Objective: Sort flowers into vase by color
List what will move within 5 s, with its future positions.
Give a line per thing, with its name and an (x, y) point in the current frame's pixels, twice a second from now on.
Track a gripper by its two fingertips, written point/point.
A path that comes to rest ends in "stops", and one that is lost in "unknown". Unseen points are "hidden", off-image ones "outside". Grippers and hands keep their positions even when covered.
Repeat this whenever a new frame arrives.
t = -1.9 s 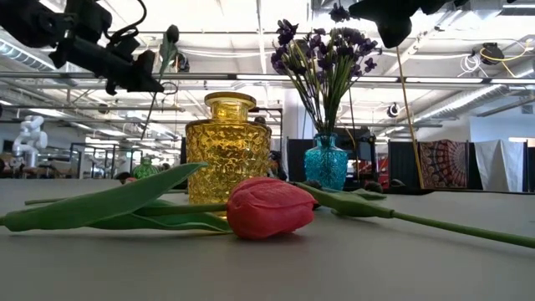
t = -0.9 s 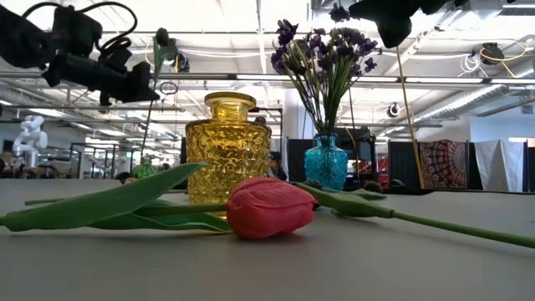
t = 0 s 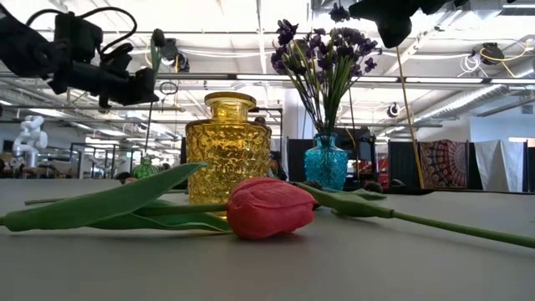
dark tulip with green stem: (153, 84) (155, 88) (155, 91) (156, 96) (159, 108) (162, 120) stops
robot's left gripper: (158, 98)/(158, 98) (160, 104)/(160, 104) (160, 103)/(160, 103) (160, 110)/(160, 110) (162, 124)/(163, 124) (159, 135)/(163, 134) (159, 130)/(163, 128) (160, 128)/(163, 126) (175, 122)/(177, 119) (181, 112)/(181, 108) (174, 95)/(171, 89)

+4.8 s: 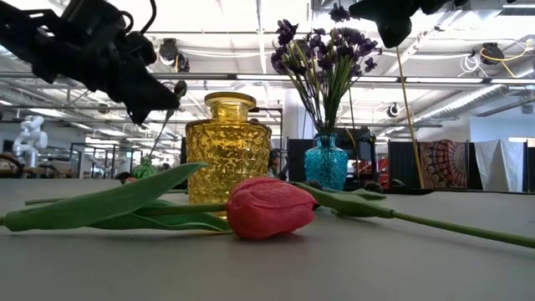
robot's left gripper: (178, 104)/(176, 99) (172, 50)/(166, 42) (165, 17)/(156, 7) (166, 21)/(158, 12) (167, 22)/(159, 13) (170, 30)/(163, 22) (172, 31)/(165, 23) (171, 37)/(164, 29) stops
robot's right gripper: outside/(351, 11) outside/(350, 9) (368, 21)/(361, 46) (361, 112)/(363, 132) (357, 144)/(367, 164) (367, 123)/(378, 150) (338, 64)/(348, 99) (346, 162)/(361, 170) (341, 179)/(358, 184) (348, 204)/(365, 206) (355, 205)/(359, 205)

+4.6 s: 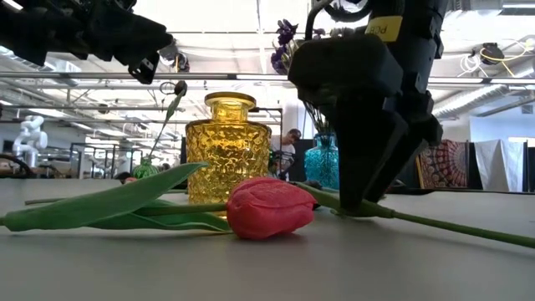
dark tulip with green stem: (390, 212) (390, 214) (387, 199) (370, 120) (344, 52) (285, 30) (237, 18) (208, 14) stops
robot's left gripper: (171, 37)/(164, 29) (171, 37)/(164, 29) (171, 37)/(164, 29) (172, 40)/(165, 32) (174, 39)/(168, 32) outside outside outside outside outside outside
robot's right gripper: (348, 204)/(365, 206) (356, 205)/(357, 205) (365, 194)/(365, 194) (357, 119)/(358, 119) (316, 23)/(316, 23) outside outside outside outside outside outside

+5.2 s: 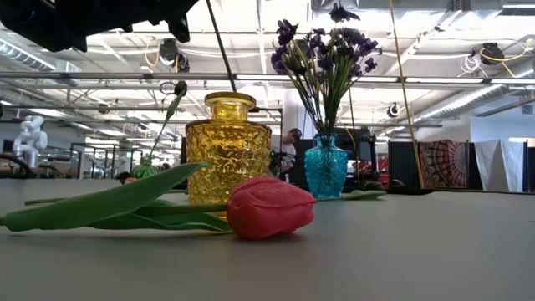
dark tulip with green stem: (211, 13) (211, 15) (181, 29) (152, 43) (149, 54) (152, 63) (155, 73) (158, 83) (154, 89) (143, 95) (138, 96)
robot's left gripper: outside (220, 0)/outside (194, 22)/(194, 22) (158, 42)/(159, 42) (155, 55)/(155, 55) (157, 73)/(157, 73) (162, 84)/(163, 84) (164, 91)/(165, 91) (158, 100)/(164, 100) (146, 101)/(153, 101) (132, 95)/(138, 95)
robot's right gripper: outside outside outside outside (363, 18)/(374, 20) (344, 15)/(354, 18) (337, 24)/(347, 27) (337, 25)/(347, 27) stops

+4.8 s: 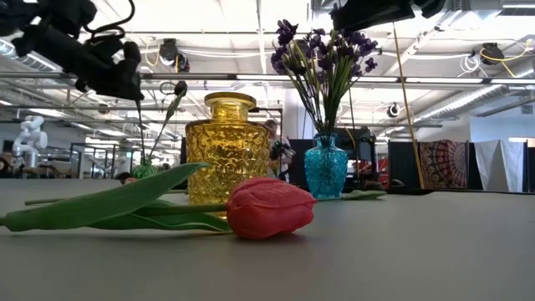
robot's left gripper: (137, 97)/(143, 97) (125, 96)/(131, 94) (133, 94)/(137, 88) (139, 86)/(140, 78) (149, 28)/(144, 15) (167, 10)/outside outside (222, 14)/(219, 2) (222, 18)/(220, 7) (222, 18)/(220, 8) (221, 26)/(219, 17)
robot's right gripper: (337, 28)/(346, 31) (336, 28)/(346, 31) (334, 34)/(343, 36) (337, 41)/(346, 41) (342, 47)/(351, 46) (367, 60)/(374, 57) (414, 28)/(419, 27) (443, 18)/(446, 27) (443, 71)/(450, 84) (428, 93)/(441, 107) (412, 124)/(427, 134)

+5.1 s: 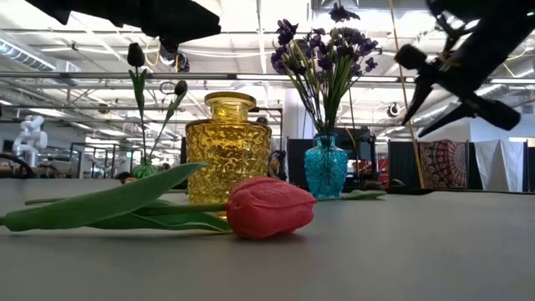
robot's left gripper: (220, 28)/(218, 20) (220, 28)/(218, 20) (219, 32)/(217, 25) (219, 33)/(216, 25) (218, 36)/(216, 28) stops
robot's right gripper: (405, 126)/(419, 136) (383, 153)/(398, 161) (371, 174)/(385, 181) (365, 180)/(379, 187) (366, 179)/(379, 186) (371, 180)/(384, 186) (373, 180)/(386, 186) (373, 180)/(386, 186) (371, 180)/(384, 187) (372, 181)/(383, 186) (380, 185)/(381, 186)

